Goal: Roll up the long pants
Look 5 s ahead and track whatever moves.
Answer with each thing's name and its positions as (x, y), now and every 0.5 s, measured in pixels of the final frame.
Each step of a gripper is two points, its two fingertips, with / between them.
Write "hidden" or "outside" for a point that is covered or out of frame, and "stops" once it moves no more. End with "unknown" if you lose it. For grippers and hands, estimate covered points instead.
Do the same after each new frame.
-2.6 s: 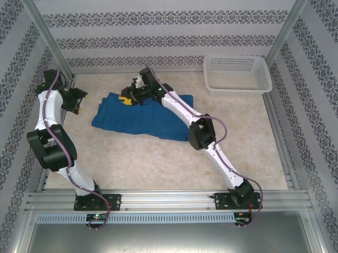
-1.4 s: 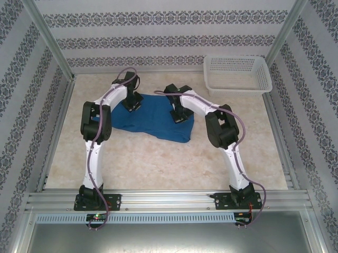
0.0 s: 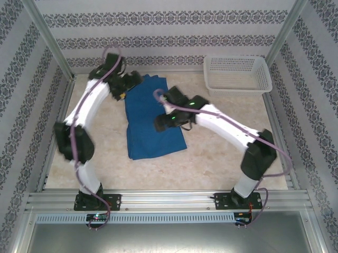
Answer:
robot's left gripper: (125, 94)/(141, 83) (117, 147)/(130, 133) (129, 106)/(143, 95) (139, 105)/(145, 101) (141, 99)/(141, 99) (149, 104)/(150, 104) (154, 105)/(155, 104) (147, 103)/(161, 94) (146, 105)/(160, 96) stops
robot's right gripper: (158, 127)/(173, 122) (177, 135)/(191, 132) (166, 149)/(179, 137) (171, 120)/(172, 120) (156, 122)/(156, 122) (162, 129)/(163, 129) (164, 139)/(164, 139) (149, 150)/(157, 139) (162, 162)/(166, 148) (160, 164)/(163, 150) (158, 158)/(158, 158)

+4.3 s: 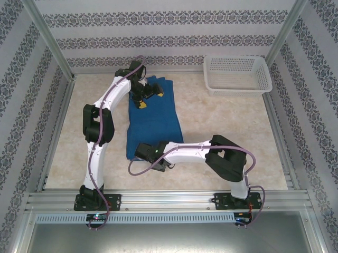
blue long pants: (154, 121) (152, 120) (151, 119) (150, 119) (148, 116) (149, 114) (149, 114) stops
robot's left gripper: (146, 105)/(160, 96) (147, 106)/(161, 97) (147, 107)/(161, 98) (148, 107)/(161, 98) (148, 109)/(162, 99) (152, 108)/(161, 101) (154, 108)/(155, 108) (143, 109)/(143, 109) (111, 113)/(111, 113) (127, 118)/(127, 118) (139, 126)/(139, 126)
robot's right gripper: (160, 163)/(164, 150) (161, 162)/(161, 160) (154, 157)/(154, 157) (152, 150)/(152, 150) (150, 144)/(150, 143) (151, 134)/(151, 134) (151, 133)/(151, 133) (151, 132)/(151, 132) (155, 128)/(155, 128) stops

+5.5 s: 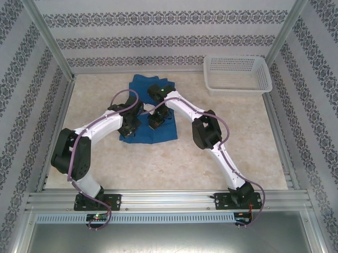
blue long pants: (150, 111) (150, 111) (150, 111) (150, 111) (150, 111) (150, 110) (149, 110) (150, 110) (150, 108) (151, 106) (152, 104)
robot's left gripper: (131, 130)/(131, 130) (131, 132)/(131, 132) (131, 129)/(131, 129) (130, 129)/(130, 129) (131, 129)/(131, 129) (131, 121)/(131, 121) (129, 113)/(129, 113) (128, 108)/(128, 108) (129, 110)/(129, 110) (126, 109)/(126, 109) (126, 109)/(126, 109)
robot's right gripper: (154, 128)/(154, 128) (151, 130)/(156, 126) (167, 116)/(167, 116) (165, 132)/(166, 132) (160, 128)/(169, 121) (158, 131)/(168, 121) (146, 155)/(150, 141) (147, 154)/(150, 141) (148, 142)/(151, 130) (152, 135)/(153, 130) (154, 132)/(154, 132)

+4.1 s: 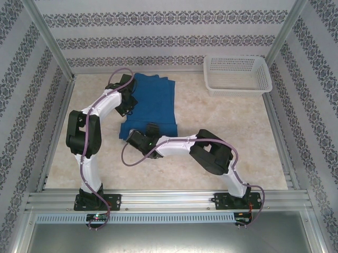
blue long pants: (151, 108) (152, 106) (153, 104) (151, 112) (149, 117) (148, 120) stops
robot's left gripper: (128, 110)/(128, 110) (126, 109)/(126, 109) (126, 109)/(126, 109) (126, 110)/(127, 110) (126, 109)/(126, 109) (125, 109)/(125, 109) (123, 111)/(123, 111) (120, 109)/(120, 109) (127, 119)/(127, 119) (130, 126)/(131, 126) (132, 126)/(132, 126)
robot's right gripper: (150, 139)/(153, 127) (152, 133)/(153, 132) (155, 132)/(155, 131) (153, 136)/(153, 136) (150, 141)/(151, 141) (146, 135)/(146, 135) (149, 131)/(149, 131) (147, 132)/(148, 131) (147, 133)/(148, 132) (148, 132)/(148, 132) (152, 123)/(152, 123)

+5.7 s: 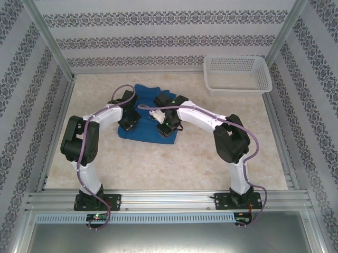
blue long pants: (149, 116) (147, 114) (146, 114) (145, 114) (143, 113) (142, 115) (142, 120) (142, 125) (143, 125) (145, 121) (147, 119)
robot's left gripper: (134, 124)/(134, 124) (132, 124)/(132, 124) (131, 124)/(131, 124) (130, 124)/(130, 124) (128, 124)/(128, 124) (128, 122)/(128, 122) (128, 121)/(128, 121) (126, 121)/(126, 121) (117, 109)/(117, 109) (120, 121)/(120, 121) (131, 119)/(131, 119)
robot's right gripper: (164, 135)/(165, 134) (165, 131)/(165, 131) (151, 141)/(158, 128) (160, 141)/(164, 128) (160, 131)/(160, 130) (160, 135)/(160, 134) (160, 144)/(161, 143) (159, 147)/(160, 147) (157, 139)/(158, 138) (157, 136)/(158, 136) (157, 134)/(158, 135)

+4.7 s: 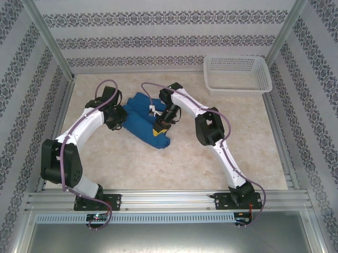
blue long pants: (146, 120) (148, 118) (155, 116) (159, 114) (160, 113) (159, 113) (156, 114) (154, 114) (156, 117) (161, 114) (161, 113)
robot's left gripper: (123, 121)/(123, 121) (135, 116)/(135, 116) (143, 111)/(143, 111) (145, 110)/(145, 110) (145, 110)/(145, 110) (144, 110)/(144, 110) (142, 108)/(142, 108) (134, 100)/(134, 100) (121, 93)/(121, 93) (123, 100)/(123, 100) (124, 99)/(124, 99)
robot's right gripper: (157, 135)/(158, 135) (156, 133)/(157, 133) (155, 131)/(159, 131) (151, 132)/(161, 122) (149, 142)/(154, 130) (152, 131)/(155, 119) (159, 119)/(160, 117) (155, 125)/(157, 123) (153, 126)/(155, 125) (163, 120)/(165, 120) (160, 120)/(162, 121)

